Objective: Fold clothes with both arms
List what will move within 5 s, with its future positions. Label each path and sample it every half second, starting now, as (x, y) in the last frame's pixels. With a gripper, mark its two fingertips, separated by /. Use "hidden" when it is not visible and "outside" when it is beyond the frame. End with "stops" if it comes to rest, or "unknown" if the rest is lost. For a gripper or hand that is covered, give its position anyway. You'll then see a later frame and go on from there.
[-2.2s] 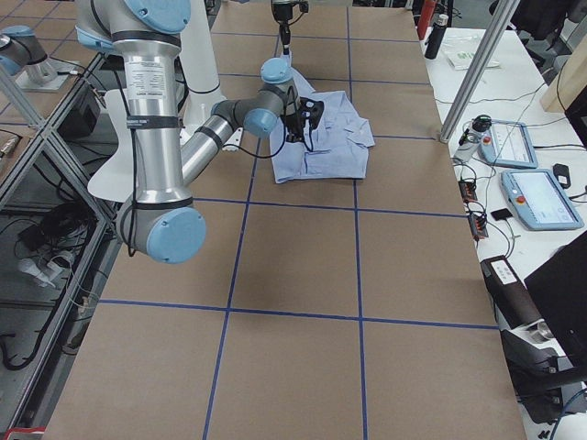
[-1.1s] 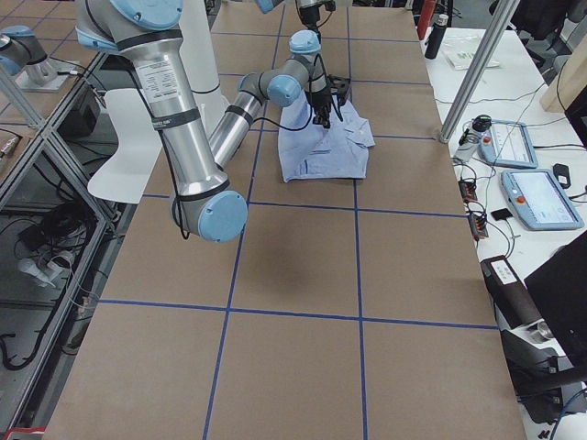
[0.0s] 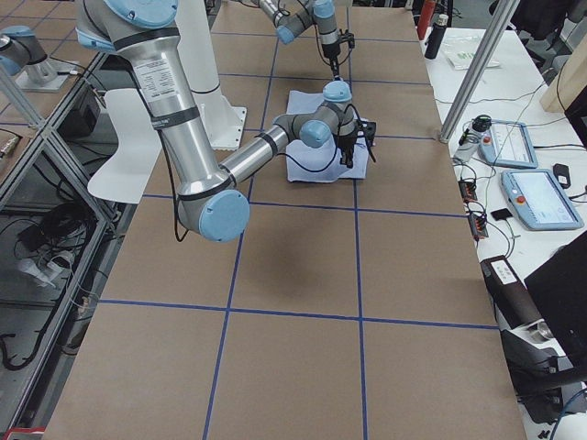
robot's left gripper: (338, 81)/(338, 81) (333, 88)/(333, 88) (335, 86)/(335, 87) (341, 81)/(341, 81) (341, 79)/(341, 82) (330, 66)/(327, 74) (308, 70)/(305, 77) (289, 82)/(288, 87) (288, 90)/(287, 95) stops
robot's right gripper: (350, 167)/(350, 167) (351, 163)/(351, 163) (353, 160)/(353, 160) (358, 160)/(358, 160) (359, 158)/(358, 165) (356, 143)/(352, 162) stops

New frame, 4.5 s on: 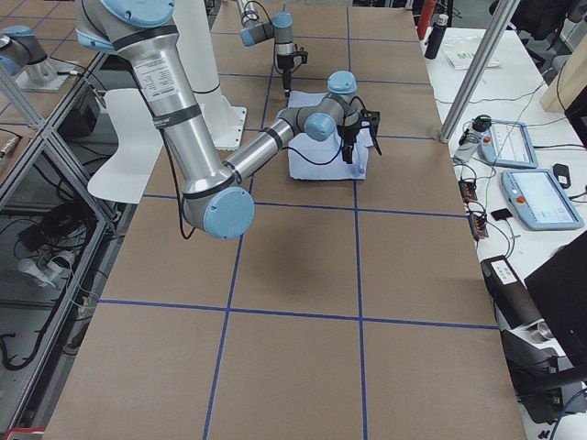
light blue shirt: (328, 136) (328, 136) (328, 136) (328, 136) (328, 136) (328, 133) (328, 131) (333, 127) (343, 121) (353, 116) (356, 115)
robot's left gripper: (289, 93)/(288, 98) (290, 92)/(289, 98) (291, 94)/(290, 99) (294, 93)/(293, 98) (294, 94)/(294, 98) (294, 95)/(294, 97) (304, 89)/(304, 89) (337, 78)/(337, 78) (385, 81)/(385, 81) (397, 80)/(397, 81) (379, 65)/(375, 73)
robot's right gripper: (353, 144)/(350, 163) (353, 144)/(349, 163) (353, 144)/(349, 163) (353, 144)/(349, 163) (353, 144)/(349, 163) (353, 144)/(349, 163) (353, 141)/(349, 161) (353, 141)/(349, 160) (353, 141)/(349, 161) (350, 140)/(347, 160) (347, 129)/(342, 148)

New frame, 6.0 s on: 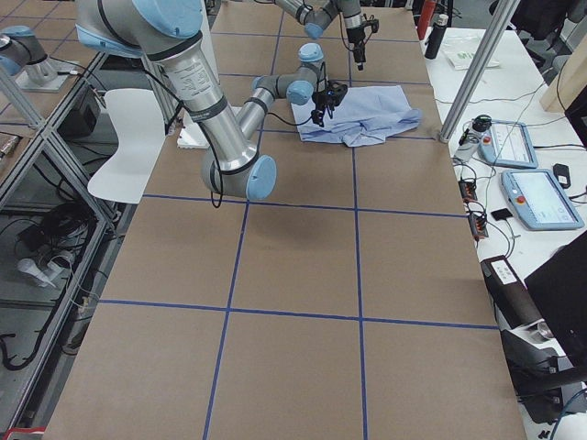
robot's right gripper: (329, 112)/(320, 127) (316, 121)/(307, 134) (309, 126)/(301, 137) (306, 129)/(300, 139) (305, 131)/(299, 140) (304, 133)/(300, 139) (303, 134)/(300, 138) (302, 134)/(302, 135) (301, 135)/(301, 135) (302, 135)/(301, 136) (291, 135)/(291, 136)

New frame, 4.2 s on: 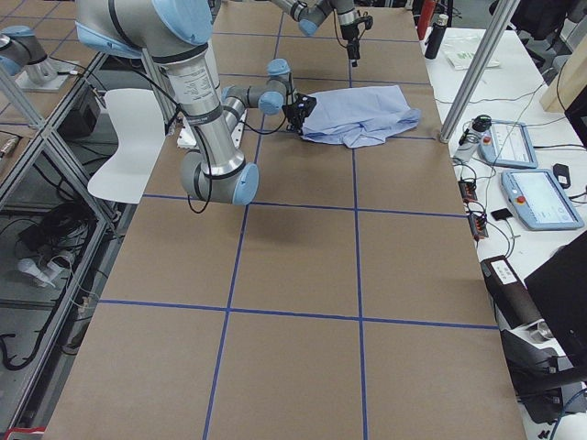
light blue shirt: (355, 115) (349, 118) (344, 120) (342, 122) (341, 122) (341, 122) (341, 122) (341, 122) (341, 122) (339, 122) (336, 123)
robot's left gripper: (358, 60)/(355, 68) (357, 61)/(354, 68) (344, 66)/(341, 71) (308, 78)/(306, 81) (285, 83)/(287, 87) (277, 91)/(282, 96) (275, 101)/(280, 105) (275, 103)/(279, 106) stops
robot's right gripper: (302, 135)/(301, 135) (299, 137)/(299, 137) (284, 133)/(284, 133) stops

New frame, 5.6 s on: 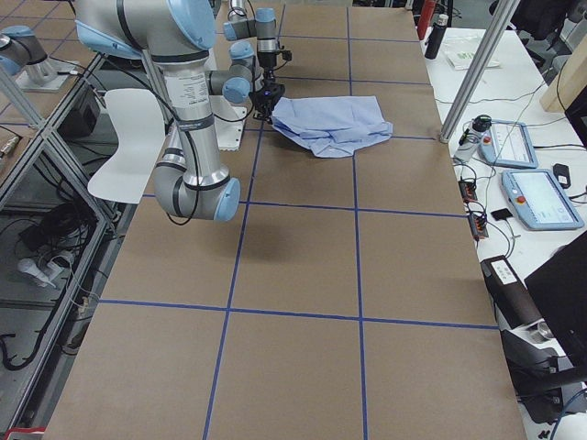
light blue shirt: (332, 124) (321, 125) (316, 126) (323, 126) (330, 126) (336, 128) (338, 129) (340, 130) stops
robot's left gripper: (271, 99)/(271, 99) (263, 84)/(263, 84) (282, 79)/(282, 80) (314, 77)/(314, 77) (335, 84)/(335, 84) (352, 91)/(352, 91) (358, 96)/(358, 96) (362, 98)/(362, 99) (365, 96)/(365, 97) (362, 84)/(361, 92) (358, 73)/(355, 82)
robot's right gripper: (272, 124)/(272, 124) (256, 113)/(256, 113) (275, 114)/(274, 114) (303, 113)/(303, 114) (330, 117)/(330, 117) (352, 123)/(352, 124) (362, 130)/(362, 130) (367, 131)/(367, 131) (369, 133)/(368, 134) (370, 121)/(366, 132) (349, 114)/(344, 128)

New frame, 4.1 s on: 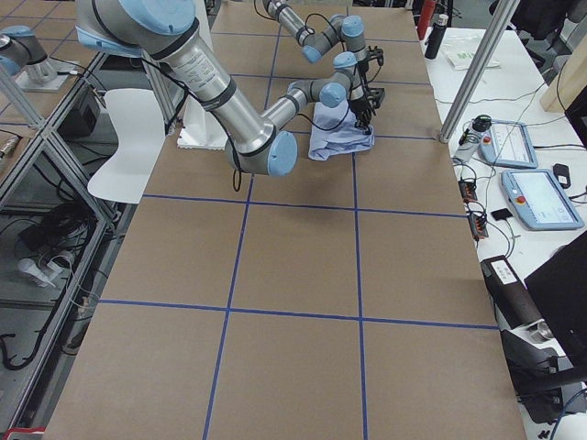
light blue shirt: (341, 130) (343, 130) (344, 130) (346, 129) (351, 130) stops
robot's left gripper: (365, 95)/(365, 97) (360, 80)/(359, 90) (358, 73)/(355, 81) (358, 71)/(354, 80) (358, 70)/(354, 79) (357, 69)/(353, 77) (348, 59)/(344, 67) (342, 31)/(336, 40) (342, 2)/(334, 12) outside/(328, 2) outside
robot's right gripper: (369, 133)/(369, 134) (369, 118)/(364, 131) (345, 116)/(340, 130) (344, 131)/(344, 143) (366, 141)/(368, 153) (379, 132)/(381, 146) (369, 142)/(370, 158) (353, 172)/(357, 190) (330, 223)/(336, 247) (304, 256)/(308, 283) (301, 258)/(306, 286)

